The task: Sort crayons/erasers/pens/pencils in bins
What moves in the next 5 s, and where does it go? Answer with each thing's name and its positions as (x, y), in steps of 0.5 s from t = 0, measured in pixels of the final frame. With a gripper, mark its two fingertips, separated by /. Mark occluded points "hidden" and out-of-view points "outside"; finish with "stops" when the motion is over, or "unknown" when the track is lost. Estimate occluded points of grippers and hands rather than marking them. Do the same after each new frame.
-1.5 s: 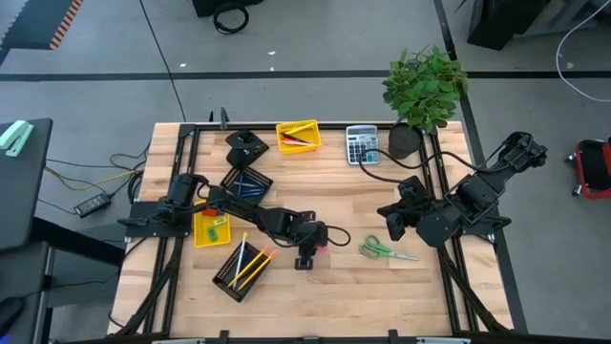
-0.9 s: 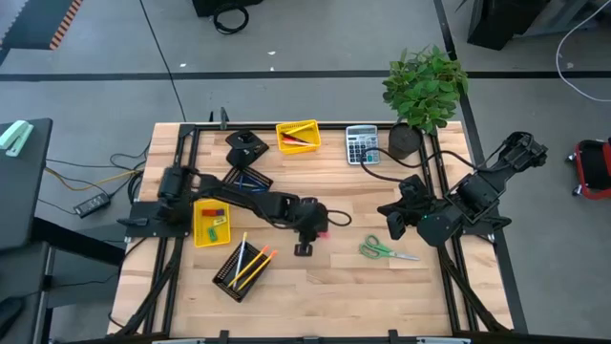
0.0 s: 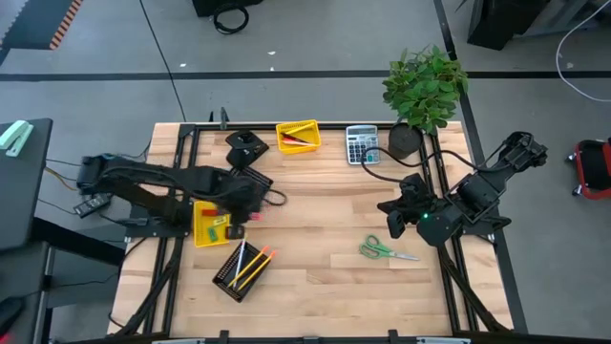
pink eraser: (253, 216) (235, 219) (217, 221) (214, 224) stops
robot's left gripper: (254, 213)/(254, 218) (220, 208)/(222, 212) (203, 213)/(207, 217) (203, 215)/(211, 223) (221, 186)/(226, 193) (233, 187)/(234, 187) (232, 183)/(232, 183) (210, 175)/(210, 175) (218, 188)/(218, 188) (234, 195)/(234, 195) (238, 199)/(238, 199)
robot's right gripper: (379, 206)/(379, 206) (376, 189)/(377, 189) (373, 183)/(374, 183) (373, 179)/(373, 179) (380, 187)/(380, 187) (378, 188)/(378, 187) (376, 188)/(376, 187) (385, 174)/(385, 174) (377, 186)/(377, 186) stops

